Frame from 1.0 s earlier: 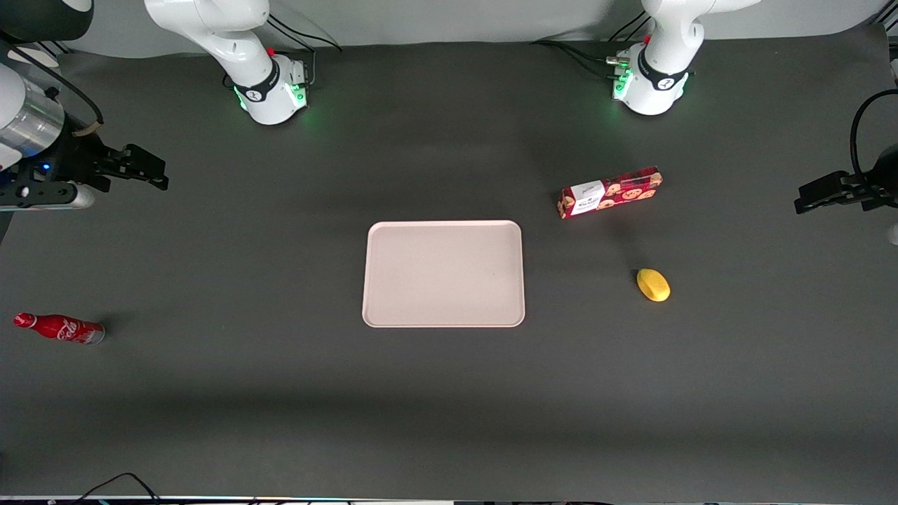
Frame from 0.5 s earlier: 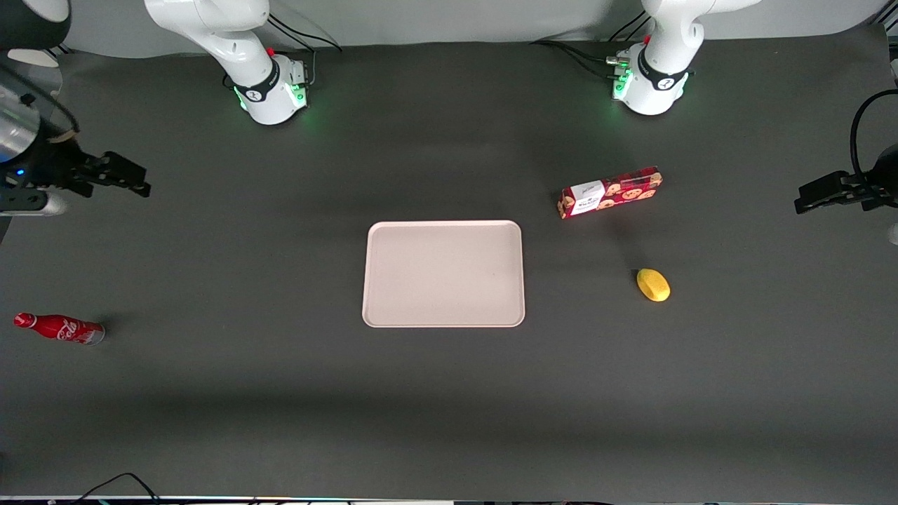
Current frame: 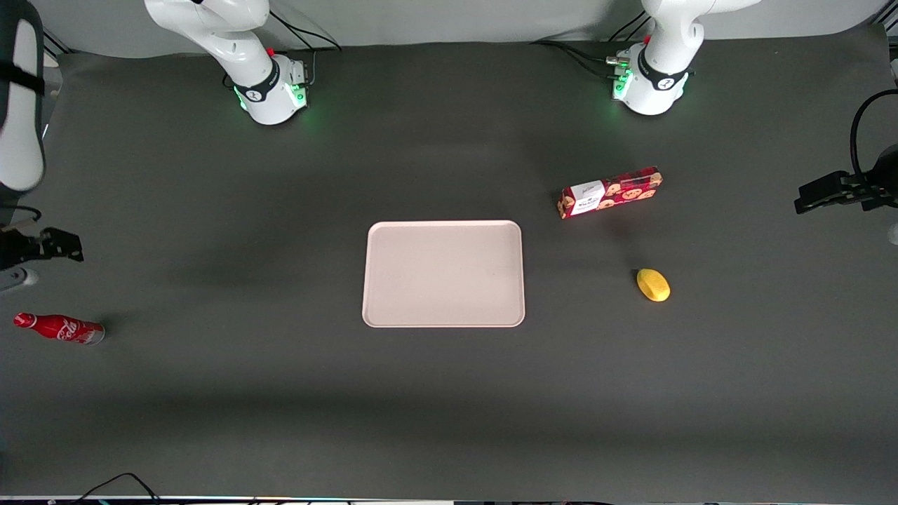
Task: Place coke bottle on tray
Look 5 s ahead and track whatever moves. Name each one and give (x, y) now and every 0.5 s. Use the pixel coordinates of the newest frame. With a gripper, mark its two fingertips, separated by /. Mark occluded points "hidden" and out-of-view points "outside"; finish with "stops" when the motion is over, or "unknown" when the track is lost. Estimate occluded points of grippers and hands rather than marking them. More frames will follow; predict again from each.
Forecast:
red coke bottle: (65, 328) (65, 328) (65, 328) (65, 328) (65, 328) (65, 328) (65, 328) (66, 328) (72, 324) (77, 321) (76, 283)
gripper: (27, 273)/(80, 256) (6, 315)/(57, 289) outside/(44, 292) (12, 325)/(50, 293) (15, 328)/(51, 297) (18, 333)/(52, 303) (22, 334)/(48, 309) (24, 331)/(49, 308) (32, 325)/(45, 312) (40, 322)/(53, 310) (23, 287)/(39, 276)

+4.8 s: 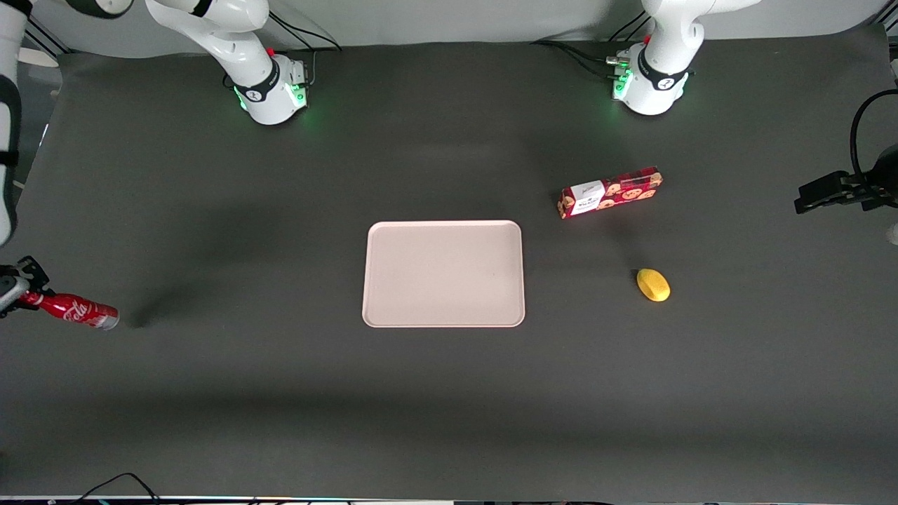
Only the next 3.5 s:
red coke bottle: (74, 309) (78, 244) (182, 204) (294, 224) (361, 251) (378, 263) stops
gripper: (39, 307)/(53, 296) (32, 237)/(50, 227) (121, 183)/(142, 178) (282, 198)/(300, 199) (342, 234)/(357, 238) (364, 248)/(378, 253) (354, 247)/(385, 259) (271, 199)/(322, 214)

